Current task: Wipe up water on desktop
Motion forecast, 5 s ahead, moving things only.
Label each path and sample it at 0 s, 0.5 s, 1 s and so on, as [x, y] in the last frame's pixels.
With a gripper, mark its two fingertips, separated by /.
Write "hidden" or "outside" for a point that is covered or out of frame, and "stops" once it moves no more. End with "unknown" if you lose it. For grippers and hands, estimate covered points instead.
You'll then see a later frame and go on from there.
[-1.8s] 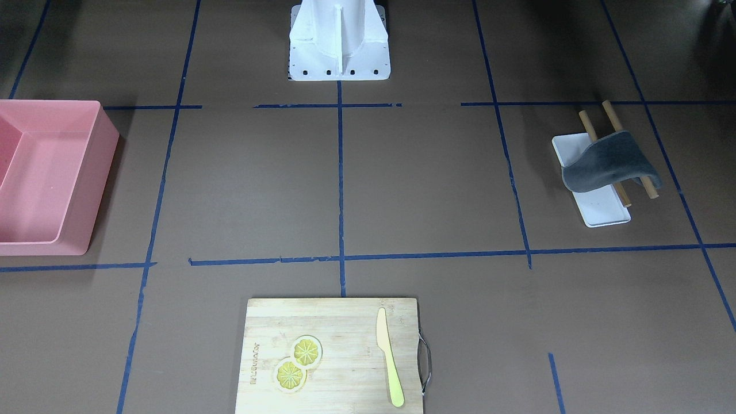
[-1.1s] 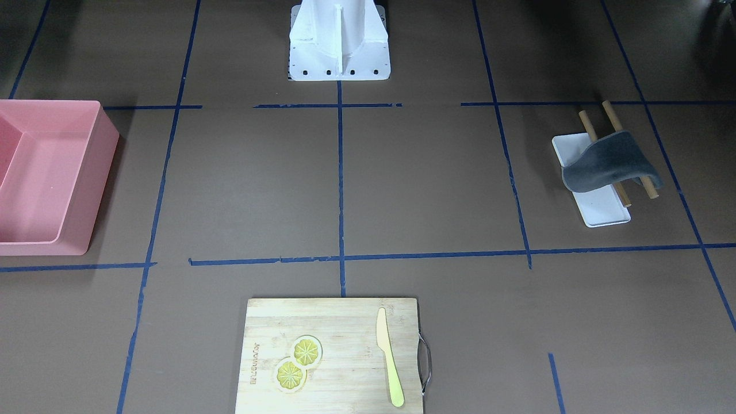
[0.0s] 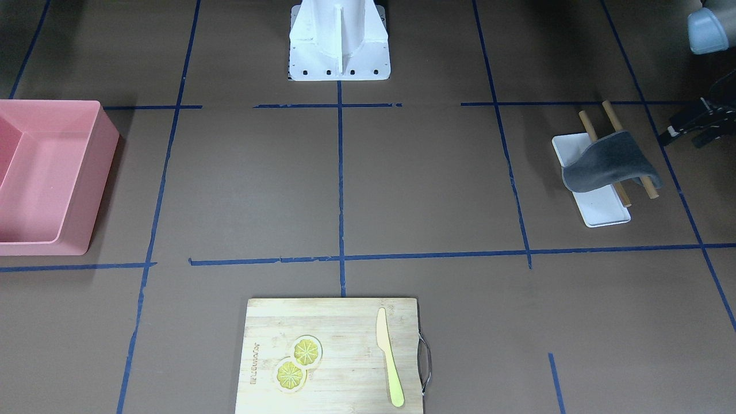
robot's left gripper: [694, 145]/[662, 143] [660, 148]/[627, 144] [662, 153]/[628, 150] [662, 154]/[630, 152] [658, 155]/[631, 153] [653, 156]/[626, 154] [649, 158]/[626, 155] [646, 157]/[628, 155] [643, 156]/[631, 154] [640, 155]/[634, 155] [637, 154]/[636, 154]

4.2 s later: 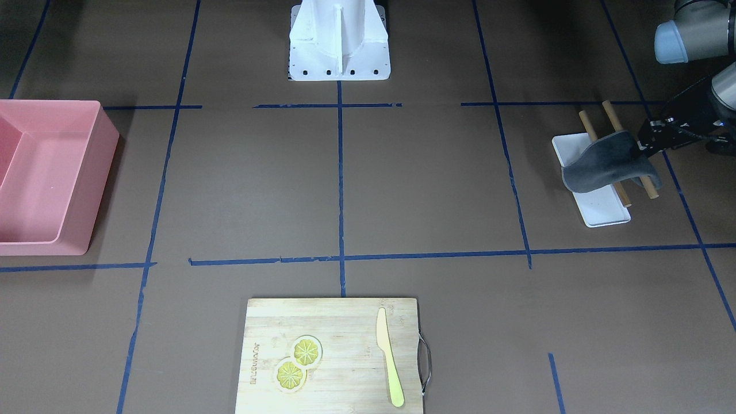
grey cloth: [608, 162] [609, 161] [621, 159] [657, 153] [652, 150] [619, 148] [584, 148] [523, 155] [462, 162] [421, 157] [385, 149]
robot's left gripper: [642, 155]/[632, 154] [639, 155]/[636, 155] [640, 152]/[639, 152] [682, 140]/[681, 140] [711, 124]/[710, 124] [692, 126]/[692, 126] [605, 130]/[605, 130] [544, 128]/[543, 128] [481, 144]/[480, 144] [446, 145]/[445, 145] [417, 155]/[416, 155]
robot's right gripper: outside outside outside outside outside outside outside [136, 162]/[81, 191] [219, 145]/[168, 173] [281, 127]/[236, 154] [320, 110]/[279, 134]

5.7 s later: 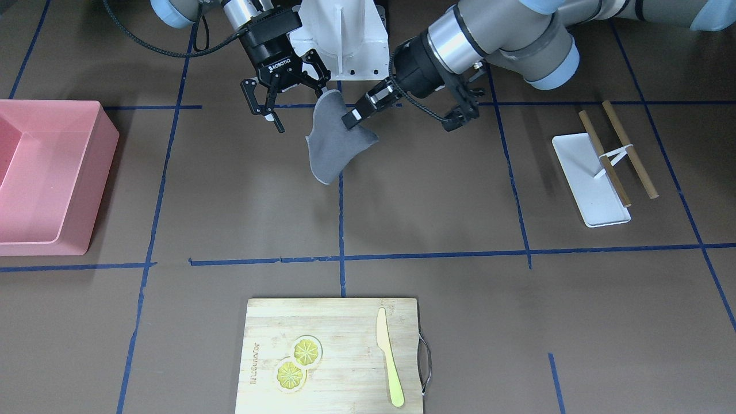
grey cloth: [337, 138] [328, 137] [319, 137] [320, 136] [322, 135] [323, 135] [325, 135] [325, 136] [321, 138] [297, 147] [269, 158]
robot's left gripper: [346, 123]/[346, 123] [329, 121]/[328, 121] [327, 120]/[326, 120] [326, 119]/[325, 120] [326, 119]/[325, 119] [325, 117]/[324, 118] [337, 108]/[317, 116] [342, 103]/[317, 113] [413, 110]/[389, 116] [579, 117]/[563, 112] [734, 143]/[720, 133]
robot's right gripper: [325, 112]/[285, 132] [331, 108]/[291, 129] [332, 107]/[292, 128] [330, 112]/[301, 127] [319, 120]/[317, 121] [319, 120]/[317, 121] [319, 120]/[317, 121] [318, 120]/[316, 121] [313, 123]/[312, 125] [305, 130]/[303, 131] [267, 143]/[265, 144]

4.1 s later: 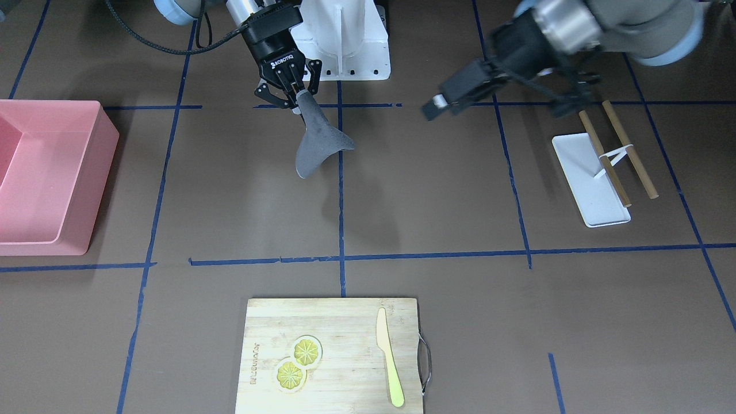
grey cloth: [320, 138] [291, 149] [263, 161] [233, 170] [201, 176] [177, 182] [186, 189] [205, 188] [225, 185] [246, 182] [205, 214]
robot's left gripper: [444, 111]/[421, 115] [613, 120]/[598, 113] outside outside outside outside outside outside outside outside/[731, 145] outside/[730, 145]
robot's right gripper: [312, 124]/[310, 125] [299, 133]/[297, 134] [259, 145]/[257, 146] [231, 156]/[229, 156] [191, 162]/[188, 162] [170, 171]/[168, 171] [192, 180]/[190, 181] [229, 171]/[227, 172] [252, 160]/[250, 161] [249, 166]/[248, 167] [200, 206]/[198, 207]

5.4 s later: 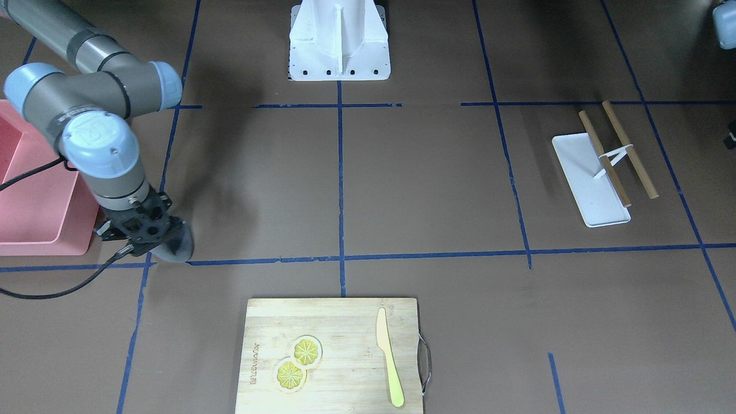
grey cloth: [170, 240] [200, 212] [229, 184] [257, 161] [264, 154] [226, 169] [187, 183] [135, 181] [67, 161] [19, 152] [41, 180]
robot's right gripper: [146, 233]/[144, 234] [156, 227]/[154, 228] [221, 183]/[220, 184] [271, 144]/[269, 145] [282, 139]/[281, 139] [251, 172]/[249, 172] [201, 188]/[199, 189] [106, 137]/[103, 138] [5, 111]/[2, 111] outside outside

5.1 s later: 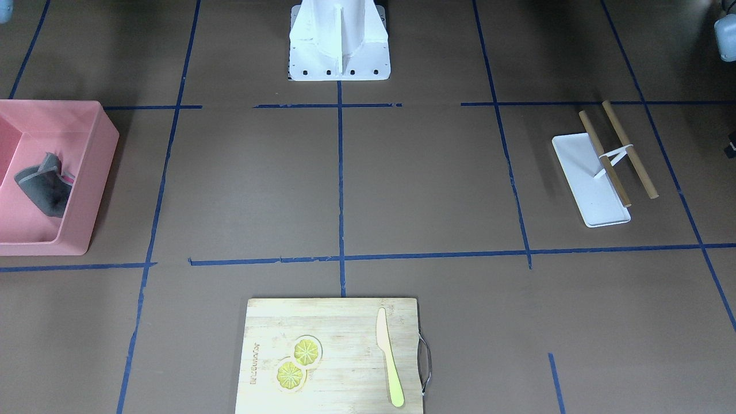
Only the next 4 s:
robot's left gripper: outside/[730, 154] outside/[730, 155] outside/[727, 156] outside outside stops

